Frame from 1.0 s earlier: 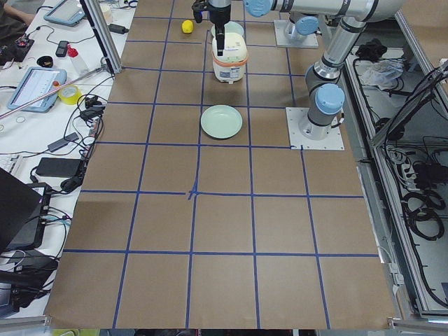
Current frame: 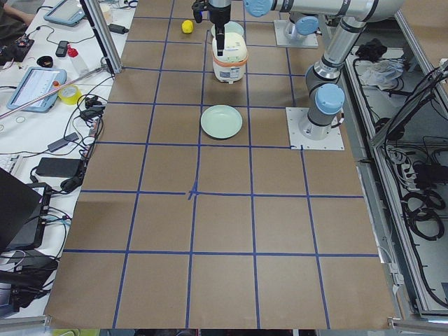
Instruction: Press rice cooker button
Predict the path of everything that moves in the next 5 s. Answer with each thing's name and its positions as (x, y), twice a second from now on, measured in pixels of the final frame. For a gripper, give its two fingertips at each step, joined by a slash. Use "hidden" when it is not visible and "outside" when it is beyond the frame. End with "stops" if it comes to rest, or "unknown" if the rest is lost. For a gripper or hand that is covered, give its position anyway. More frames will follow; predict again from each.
right gripper: outside outside outside outside (225, 19)/(225, 18) (226, 22)/(226, 21) (227, 27)/(227, 26) (228, 33)/(228, 31) (227, 30)/(227, 29) (226, 22)/(226, 21) (225, 15)/(225, 13)

